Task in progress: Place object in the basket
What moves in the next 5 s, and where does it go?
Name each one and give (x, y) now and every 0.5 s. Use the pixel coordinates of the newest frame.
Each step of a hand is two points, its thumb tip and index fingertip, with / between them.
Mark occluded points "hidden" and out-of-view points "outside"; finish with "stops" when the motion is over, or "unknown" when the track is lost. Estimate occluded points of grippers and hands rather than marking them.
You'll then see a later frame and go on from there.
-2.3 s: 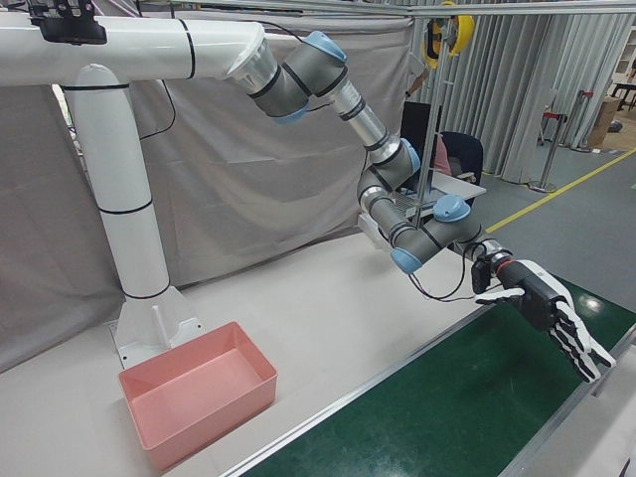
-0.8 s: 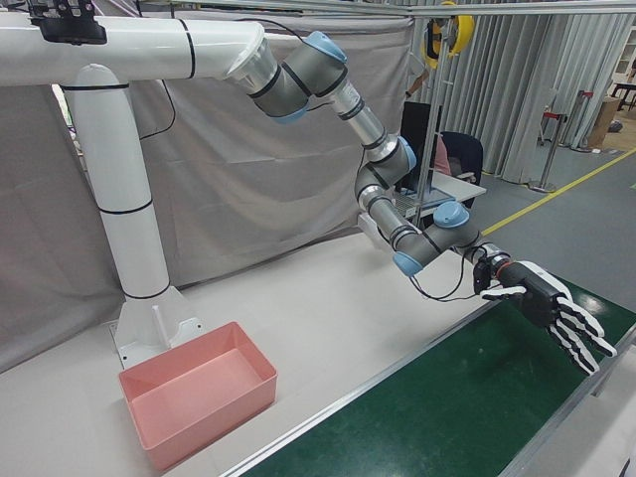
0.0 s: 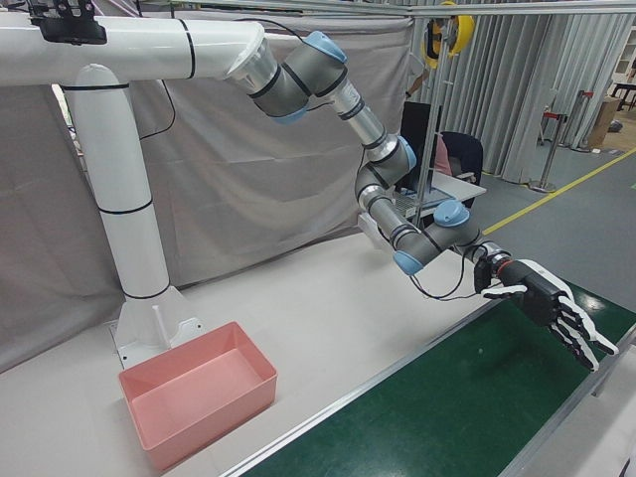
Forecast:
five-fingered robot hand: (483, 294)/(593, 340) (484, 295)/(594, 339) (485, 295)/(595, 337) (486, 294)/(595, 335) (486, 292)/(595, 333) (486, 291)/(595, 332) (486, 288)/(596, 329) (485, 285)/(596, 324) (486, 282)/(597, 321) stops

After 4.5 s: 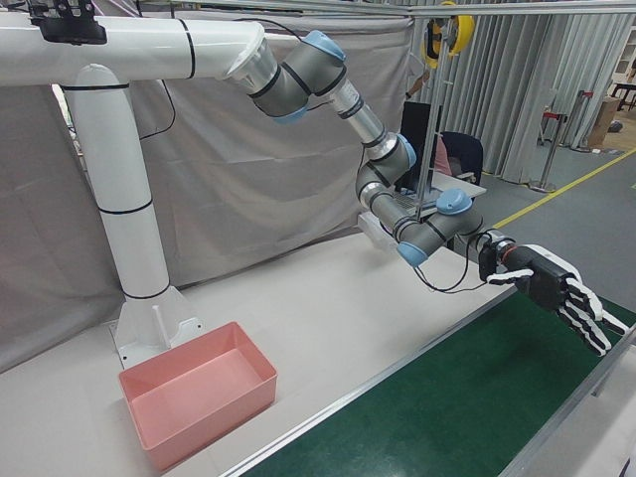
bunch of yellow bananas: hidden hidden hidden hidden hidden hidden hidden hidden (296, 475) (305, 475) (317, 475)
five-fingered robot hand: (488, 280)/(599, 319) (488, 280)/(599, 318) (488, 279)/(599, 318) (488, 278)/(599, 317) (489, 276)/(601, 314) (486, 279)/(598, 316) (481, 285)/(591, 324) (476, 292)/(584, 332) (463, 293)/(577, 323) (450, 296)/(565, 320) (440, 300)/(550, 322)

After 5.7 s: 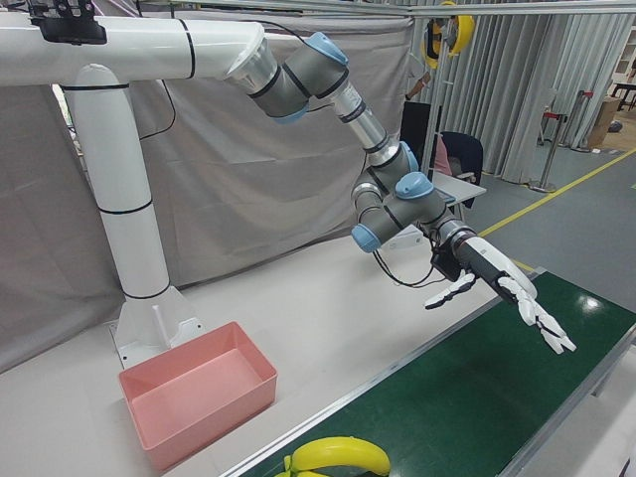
bunch of yellow bananas: (334, 475) (346, 471) (358, 466) (369, 458) (379, 451) (386, 444) (393, 438) (388, 430) (378, 420) (361, 398) (337, 369)
five-fingered robot hand: (425, 306)/(531, 324) (414, 320)/(514, 344) (403, 333)/(497, 363) (392, 351)/(474, 384) (381, 368)/(454, 407) (375, 380)/(449, 434) (369, 393)/(445, 460) (373, 390)/(430, 454) (380, 380)/(412, 435) (369, 358)/(389, 409) (348, 329)/(362, 379)

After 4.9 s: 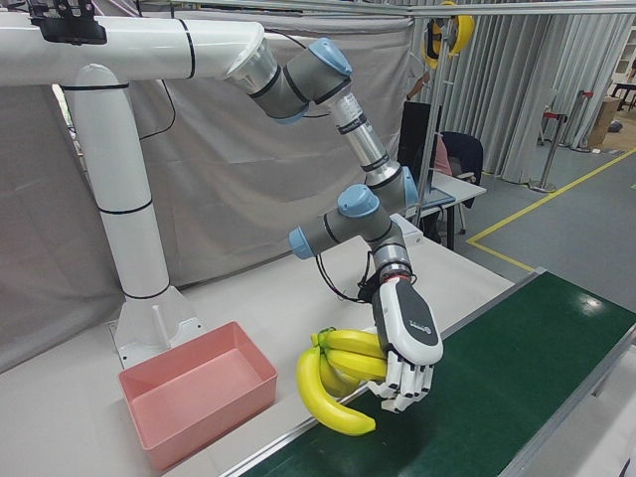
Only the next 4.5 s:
bunch of yellow bananas: (344, 376) (309, 340) (283, 336) (255, 332) (222, 324) (188, 316) (183, 342) (189, 381) (189, 386) (190, 390)
five-fingered robot hand: (353, 336)/(369, 386) (326, 301)/(333, 350) (298, 308)/(297, 352) (269, 312)/(262, 352) (235, 305)/(225, 344) (200, 298)/(188, 335) (185, 295)/(177, 345) (177, 293)/(175, 362) (198, 258)/(200, 325) (216, 230)/(221, 294)

